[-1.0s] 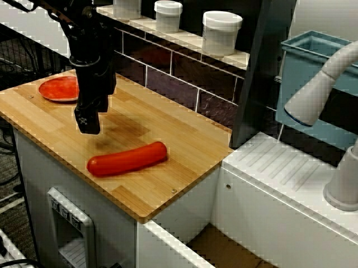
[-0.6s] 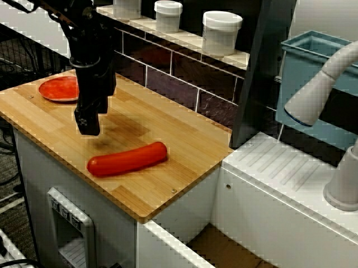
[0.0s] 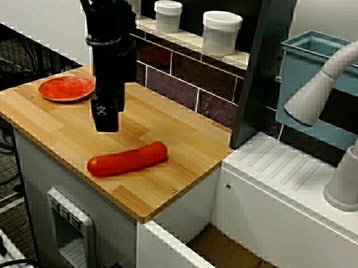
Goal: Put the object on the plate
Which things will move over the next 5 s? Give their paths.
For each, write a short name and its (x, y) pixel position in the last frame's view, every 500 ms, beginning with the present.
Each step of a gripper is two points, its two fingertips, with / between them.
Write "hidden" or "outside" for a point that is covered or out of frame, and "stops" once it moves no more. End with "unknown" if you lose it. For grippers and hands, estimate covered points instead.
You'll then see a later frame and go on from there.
red toy sausage: (128, 160) (128, 160) (128, 160) (126, 158) (124, 156) (97, 117) (86, 104) (75, 91) (64, 78) (63, 81) (62, 84)
black robot gripper: (107, 131)/(115, 111) (131, 150)/(119, 129) (140, 159)/(124, 138) (139, 170)/(124, 150) (136, 169)/(126, 155) (108, 129)/(98, 117) (97, 115)/(87, 104) (86, 101)/(76, 91) (76, 87)/(64, 78) (75, 88)/(64, 79) (75, 90)/(64, 80)

